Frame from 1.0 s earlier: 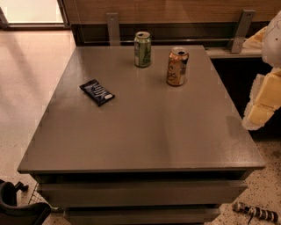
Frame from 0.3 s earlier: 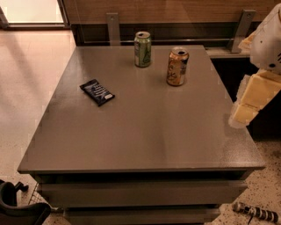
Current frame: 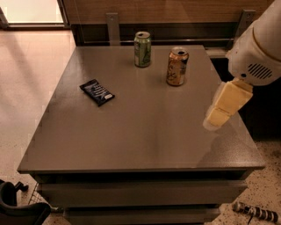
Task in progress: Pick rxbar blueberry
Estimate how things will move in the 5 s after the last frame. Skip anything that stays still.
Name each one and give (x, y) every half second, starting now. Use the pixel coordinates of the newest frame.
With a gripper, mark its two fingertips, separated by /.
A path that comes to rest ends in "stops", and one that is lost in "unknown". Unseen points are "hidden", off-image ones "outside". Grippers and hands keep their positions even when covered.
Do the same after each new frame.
robot gripper: (209, 127)/(227, 55) (170, 114)/(201, 51) (144, 96)/(180, 44) (137, 96)/(173, 46) (129, 96)/(166, 49) (120, 98)/(157, 53) (107, 104)/(144, 62) (97, 106)/(135, 65) (90, 105)/(130, 69) (82, 107)/(124, 73) (79, 109)/(122, 77)

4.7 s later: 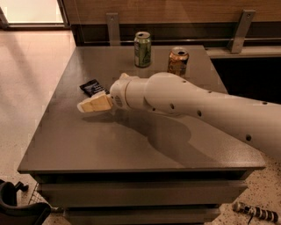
dark blue rxbar blueberry bar: (97, 92) (97, 92) (97, 92) (97, 92) (97, 92) (97, 92) (94, 93) (91, 93) (90, 93) (89, 88) (88, 78)
robot gripper: (80, 108)/(123, 75) (78, 110)/(121, 77) (77, 110)/(121, 78) (76, 109)/(120, 79) (76, 109)/(119, 80) (81, 101)/(109, 83) (84, 97)/(100, 86) (84, 96)/(93, 89) (83, 97)/(91, 89) (83, 92)/(91, 85) (83, 82)/(91, 75)

